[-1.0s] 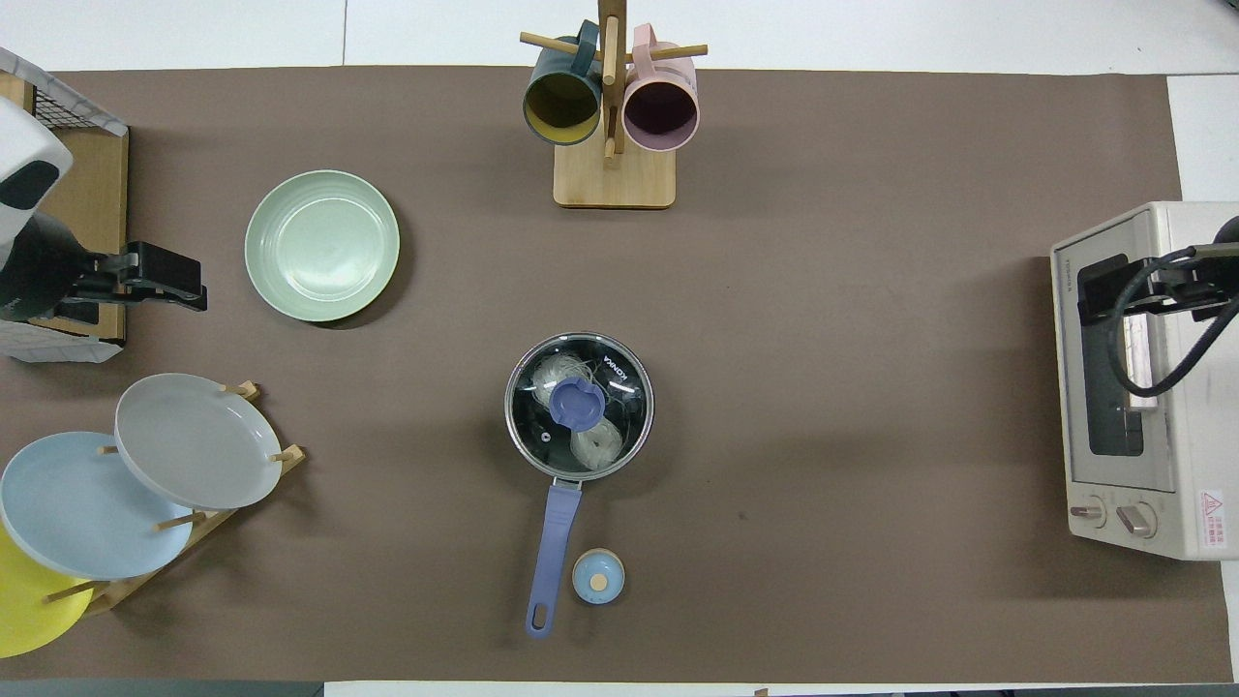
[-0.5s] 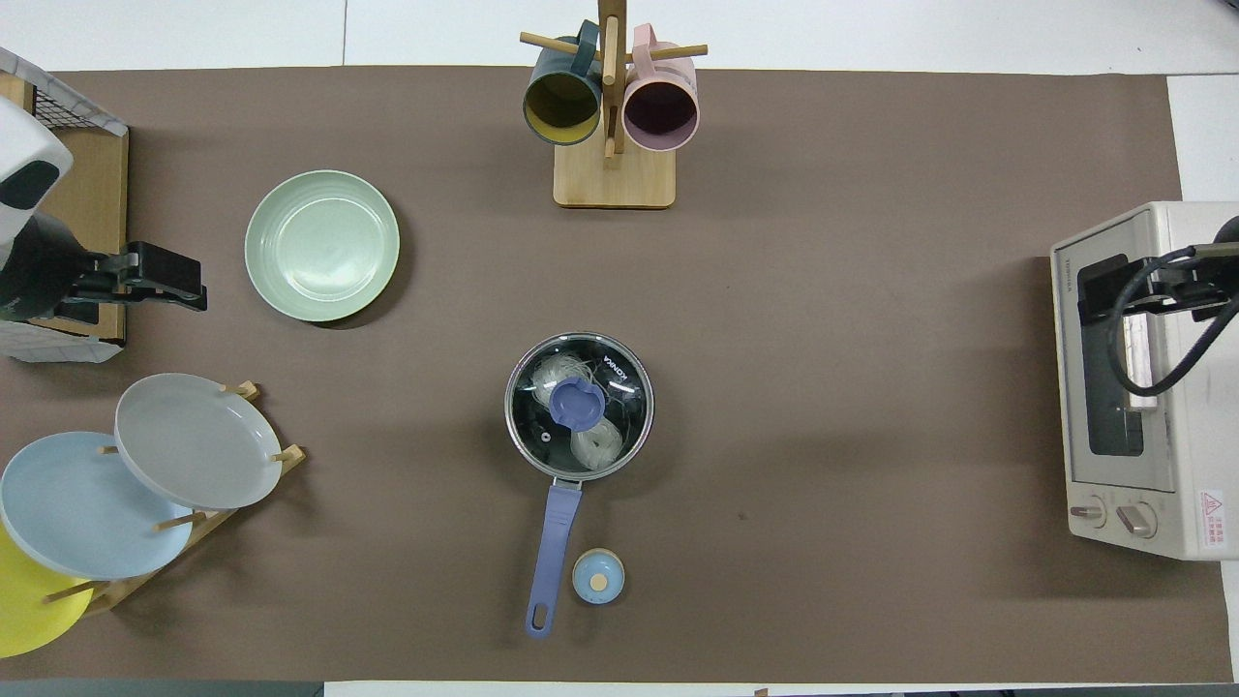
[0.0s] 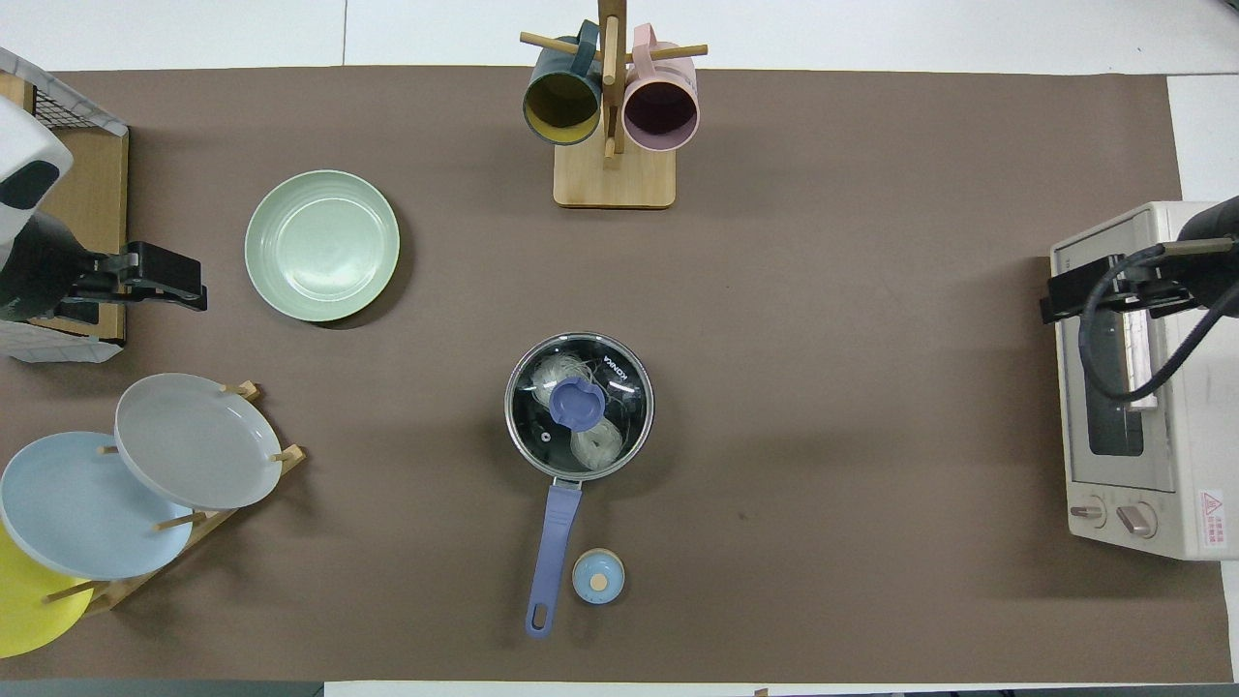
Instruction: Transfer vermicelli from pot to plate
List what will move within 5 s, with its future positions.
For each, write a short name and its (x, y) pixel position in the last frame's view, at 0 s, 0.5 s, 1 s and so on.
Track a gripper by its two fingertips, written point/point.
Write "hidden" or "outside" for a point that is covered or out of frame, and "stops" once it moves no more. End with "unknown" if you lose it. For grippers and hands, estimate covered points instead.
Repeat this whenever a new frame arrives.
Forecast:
glass lid with blue knob: (579, 405) (579, 405) (579, 405) (579, 405) hidden (579, 405) (579, 405) (601, 385) (718, 312) (831, 289) (891, 300)
robot's left gripper: (194, 296)/(90, 309) (194, 296)/(90, 309) (196, 296)/(92, 309) (198, 296)/(94, 309) (195, 296)/(91, 309) (195, 295)/(91, 309) (202, 296)/(99, 308) (223, 298)/(120, 307) (360, 322)/(261, 323) (587, 410)/(505, 410) (618, 421)/(546, 422)
robot's right gripper: (1148, 305)/(1047, 310) (903, 319)/(801, 315) (658, 346)/(570, 334) (613, 384)/(534, 373) (611, 399)/(534, 390) (607, 403)/(545, 396) (605, 403)/(552, 398) (632, 372)/(577, 370) (760, 299)/(703, 305) (871, 270)/(815, 281) (928, 282)/(877, 295)

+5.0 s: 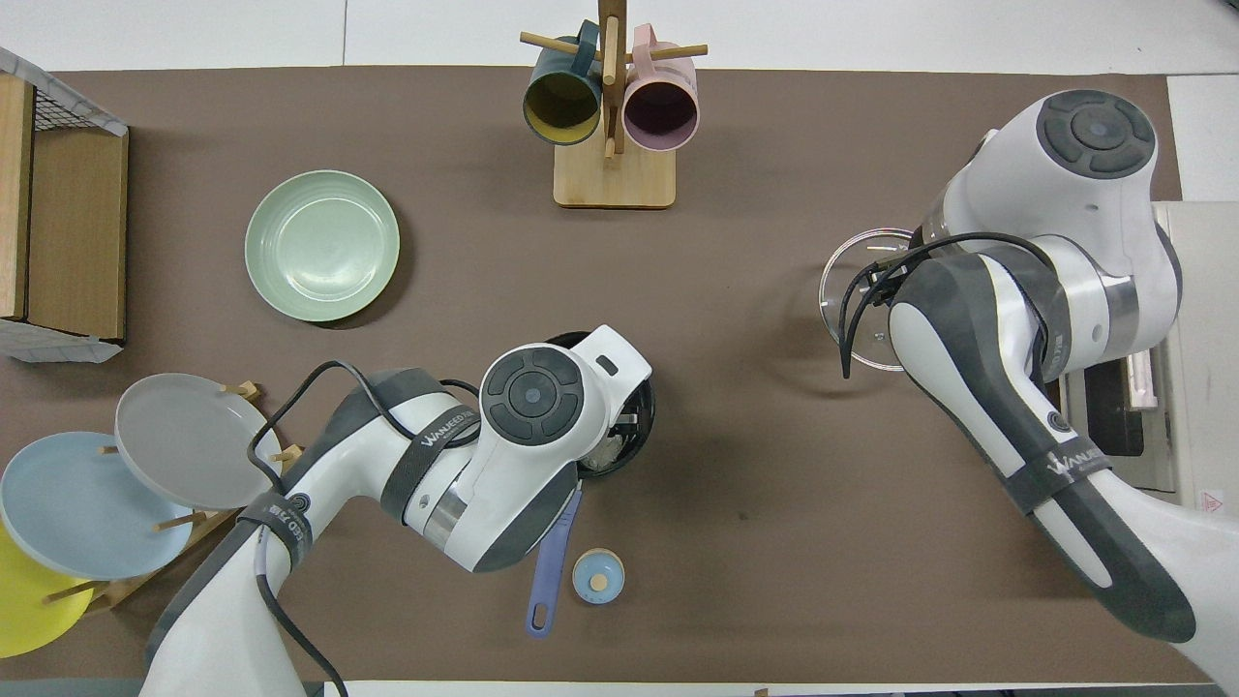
white vermicelli bundle: hidden hidden (580, 411) (550, 391) (463, 345) (283, 257) (317, 257) (327, 251) (321, 248) stops
robot's left gripper: (618, 421)/(546, 422) (625, 424)/(557, 425) (597, 412)/(577, 413) (567, 386)/(550, 387) (456, 333)/(436, 336) (269, 250)/(250, 253) (308, 251)/(292, 254) (327, 254)/(312, 255) (314, 250)/(300, 249) (315, 248)/(284, 246) (269, 226)/(184, 230)
robot's right gripper: (928, 282)/(877, 295) (922, 286)/(873, 299) (911, 297)/(864, 310) (927, 291)/(859, 309) (1017, 278)/(932, 289) (1111, 304)/(1009, 316) (1145, 326)/(1037, 334) (1157, 333)/(1050, 339) (1184, 312)/(1076, 313) stops

